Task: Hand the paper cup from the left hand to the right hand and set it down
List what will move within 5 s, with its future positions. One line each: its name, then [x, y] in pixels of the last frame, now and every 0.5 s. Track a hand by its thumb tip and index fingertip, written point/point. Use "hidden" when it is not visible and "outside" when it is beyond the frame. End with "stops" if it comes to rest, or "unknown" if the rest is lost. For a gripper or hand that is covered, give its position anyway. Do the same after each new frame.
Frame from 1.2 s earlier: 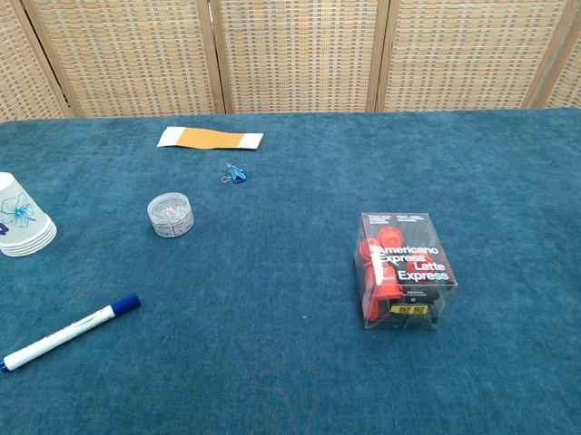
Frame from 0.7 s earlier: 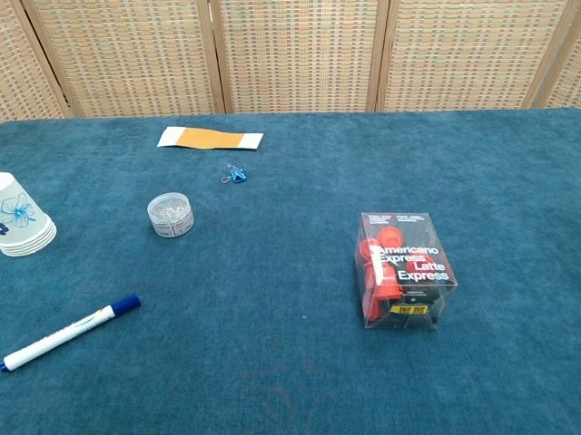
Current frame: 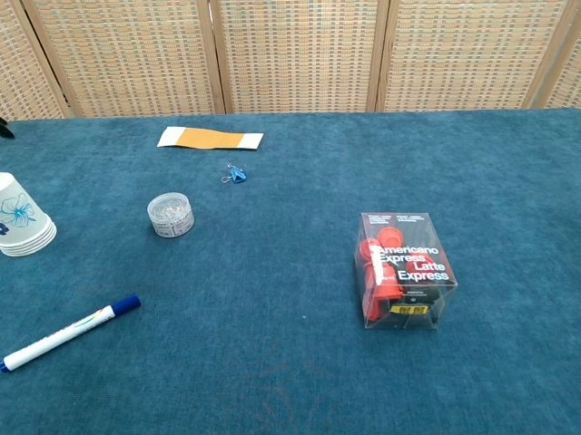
paper cup with blue flowers: [18, 212] [18, 212] [15, 202] [26, 149] [114, 103] [257, 113] [309, 132] [324, 142] stops
nested paper cups with green flowers: [22, 217] [22, 217] [19, 207] [34, 153] [125, 103] [268, 111] [320, 132] [334, 142] stops
left robot hand: [0, 150]/[14, 137] [0, 185]/[25, 173] [0, 189]/[10, 171] [4, 150]/[10, 119] [86, 113]/[90, 80] [238, 119]/[232, 98] [294, 136]/[284, 114] [309, 146]/[298, 124] [310, 149]/[300, 127] [310, 145]/[300, 127] [310, 143]/[300, 127]
right robot hand: outside outside outside outside outside outside [486, 118]/[449, 50] [392, 132]/[359, 86] [372, 129]/[349, 101] [371, 122]/[364, 111] [371, 123]/[365, 112]

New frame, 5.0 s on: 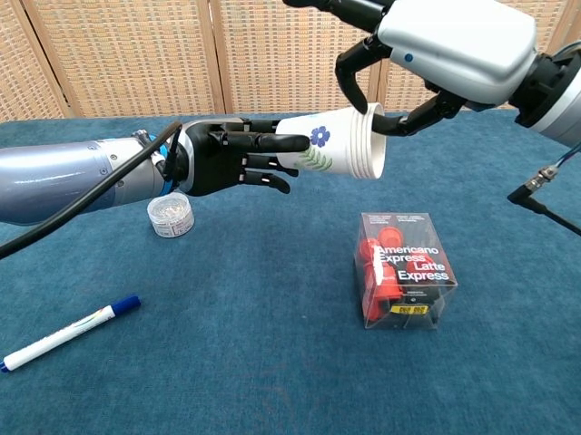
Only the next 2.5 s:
paper cup with blue flowers: [325, 142] [254, 128] [124, 131] [16, 179] [21, 203] [24, 207]
nested paper cups with green flowers: [337, 141] [398, 125] [480, 145] [491, 194] [504, 227] [510, 234]
left robot hand: [310, 143]/[300, 127] [239, 131]/[233, 112] [107, 135]/[118, 104] [0, 175]/[15, 150] outside outside
right robot hand: [371, 123]/[365, 112] [440, 105]/[434, 92] [513, 126]/[507, 117] [513, 179]/[508, 170] [532, 186]/[480, 103] outside

